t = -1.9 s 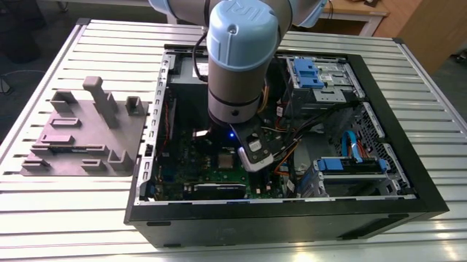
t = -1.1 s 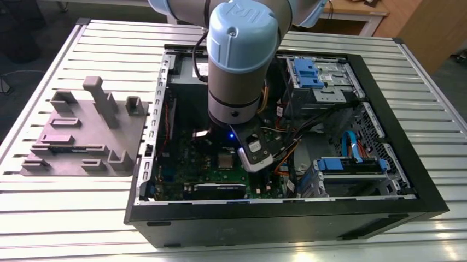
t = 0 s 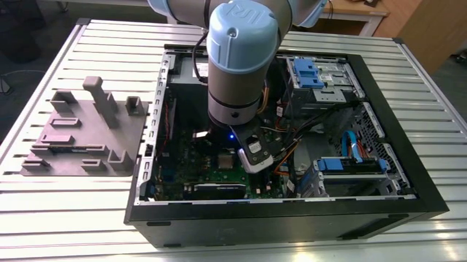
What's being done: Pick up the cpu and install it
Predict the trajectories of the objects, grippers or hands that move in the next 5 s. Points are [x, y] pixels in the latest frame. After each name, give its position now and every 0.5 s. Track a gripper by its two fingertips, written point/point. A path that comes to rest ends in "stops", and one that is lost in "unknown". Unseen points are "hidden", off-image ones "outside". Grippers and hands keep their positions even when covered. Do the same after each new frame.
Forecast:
gripper: [238, 164]/[221, 164] [238, 164]/[221, 165] [238, 165]/[220, 165] [240, 164]/[219, 164] [240, 162]/[219, 162] [238, 160]/[221, 161] [232, 160]/[226, 160] stops

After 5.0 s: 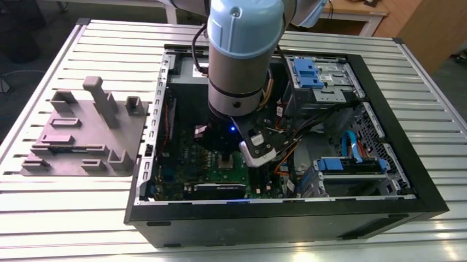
gripper: [229, 160]/[229, 160] [229, 158]/[229, 158] [230, 156]/[229, 156] [230, 152]/[230, 152] [230, 149]/[230, 149] [230, 145]/[230, 145] stops

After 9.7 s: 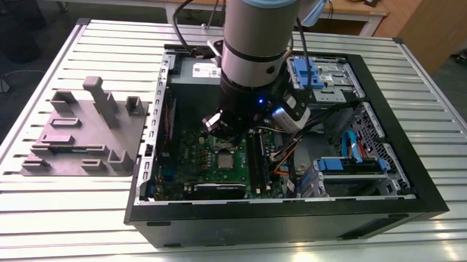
gripper: [238, 145]/[238, 145] [241, 143]/[241, 143] [242, 139]/[242, 139] [242, 138]/[242, 138] [242, 138]/[242, 139] [242, 138]/[242, 139] [241, 138]/[241, 138] [240, 140]/[240, 140] [243, 139]/[243, 139] stops

